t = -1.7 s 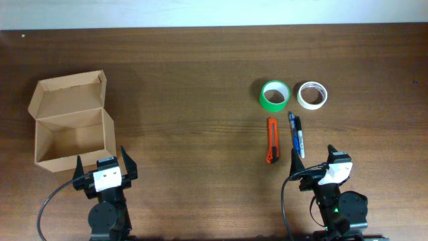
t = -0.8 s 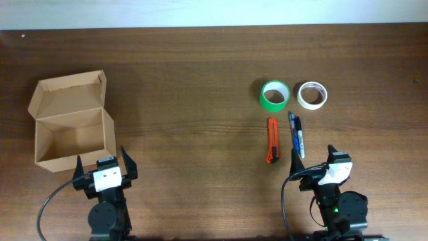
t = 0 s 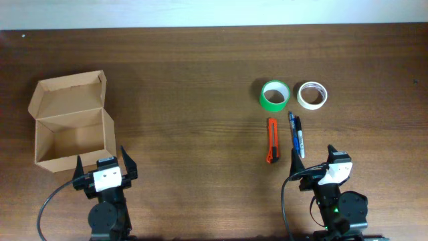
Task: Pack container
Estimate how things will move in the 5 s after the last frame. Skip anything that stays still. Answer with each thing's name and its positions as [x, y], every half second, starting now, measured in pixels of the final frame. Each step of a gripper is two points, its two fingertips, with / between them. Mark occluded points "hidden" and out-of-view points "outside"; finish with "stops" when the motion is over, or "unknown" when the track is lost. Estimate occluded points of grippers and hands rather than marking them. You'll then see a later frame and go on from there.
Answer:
open cardboard box: [72, 120] [72, 120] [72, 120] [72, 120] [72, 120] [72, 120] [72, 120] [72, 120] [72, 120] [72, 120] [83, 108]
robot's left gripper: [81, 157]/[119, 148] [81, 157]/[119, 148] [112, 146]/[149, 149] [125, 141]/[157, 148] [100, 69]/[137, 68] [93, 60]/[118, 49] [86, 102]/[112, 95] [97, 119]/[120, 117] [90, 138]/[112, 135] [94, 143]/[112, 139] [108, 147]/[108, 147]
robot's right gripper: [294, 149]/[328, 146] [294, 149]/[328, 146] [294, 149]/[328, 146] [286, 153]/[317, 146] [322, 112]/[361, 114] [356, 80]/[394, 92] [343, 84]/[376, 96] [343, 88]/[376, 101] [344, 87]/[376, 100] [345, 84]/[377, 97] [345, 84]/[377, 97]

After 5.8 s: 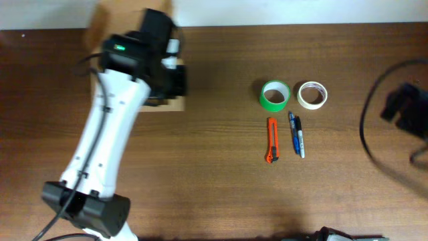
open cardboard box: [135, 54] [189, 71] [212, 97] [219, 100] [215, 100] stops
robot's left gripper: [173, 91]/[173, 91] [247, 119]/[247, 119] [247, 137]/[247, 137] [249, 127]/[249, 127] [239, 125]/[254, 125] [235, 101]/[253, 102] [162, 49]/[193, 47] [89, 43]/[130, 38] [50, 47]/[93, 40] [21, 55]/[64, 44] [20, 55]/[64, 45]
robot's right gripper: [387, 94]/outside [391, 100]/outside [381, 95]/[419, 122] [379, 94]/[416, 121] [376, 97]/[413, 124] [377, 96]/[414, 123] [358, 93]/[385, 105] [292, 95]/[314, 98] [280, 91]/[299, 95] [279, 92]/[295, 97] [285, 103]/[286, 103]

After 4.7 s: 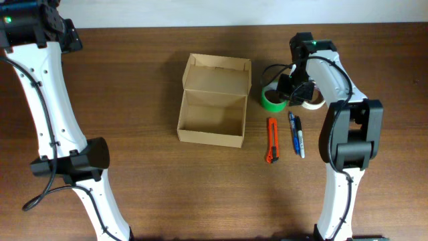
green tape roll: [275, 97] [276, 85] [258, 65] [218, 80] [201, 110] [199, 112] [197, 113] stops
robot's right gripper: [282, 102]/[289, 104] [286, 102]/[287, 103] [293, 50]/[294, 50] [217, 80]/[217, 80] [215, 102]/[215, 101] [210, 106]/[211, 106] [207, 107]/[209, 106] [210, 107]/[218, 102] [319, 32]/[345, 28] [360, 112]/[377, 122] [324, 112]/[336, 123]

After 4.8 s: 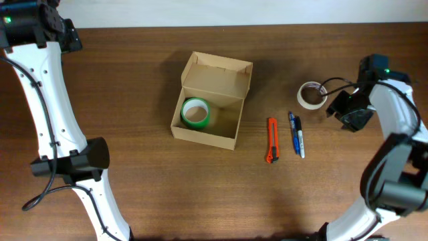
white tape roll: [312, 95] [312, 95] [312, 95] [311, 91] [306, 72] [301, 52] [265, 65] [209, 100] [201, 106] [196, 110] [194, 108]
robot's right gripper: [329, 116]/[342, 126] [321, 97]/[331, 108] [316, 92]/[324, 105] [315, 95]/[323, 108] [317, 107]/[317, 107] [312, 85]/[312, 86] [261, 64]/[261, 64] [221, 94]/[222, 94] [212, 106]/[212, 106] [207, 105]/[207, 105] [201, 102]/[206, 99]

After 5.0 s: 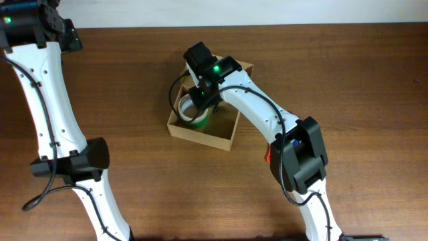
orange utility knife: [272, 141] [272, 141] [272, 141] [272, 141] [273, 140] [275, 139] [279, 105] [256, 75] [209, 108] [198, 119] [195, 122]
robot's right gripper: [201, 102]/[206, 99] [214, 101]/[222, 96] [347, 71]/[371, 70] [284, 135]/[306, 137] [266, 143]/[287, 146] [275, 144]/[278, 144] [274, 116]/[277, 116] [258, 75]/[262, 73] [211, 111]/[213, 108] [204, 122]/[206, 120] [201, 126]/[203, 124]

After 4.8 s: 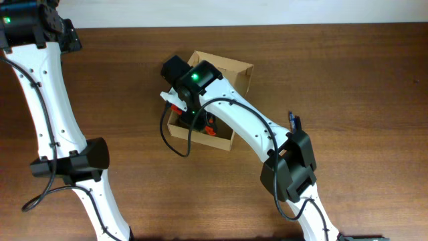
open cardboard box: [211, 100] [212, 103] [213, 104] [213, 103] [213, 103] [213, 104] [212, 108] stops
orange utility knife: [194, 119] [196, 126] [197, 129] [195, 126] [193, 123] [193, 126] [190, 133] [192, 137] stops
robot's right gripper: [199, 121]/[200, 119] [205, 134]/[206, 132] [204, 135]/[206, 132] [199, 125]/[200, 122] [198, 124]/[200, 121] [199, 129]/[201, 126] [194, 136]/[196, 133] [194, 142]/[201, 129] [203, 130]/[211, 115] [365, 70]/[402, 65] [318, 121]/[338, 123]

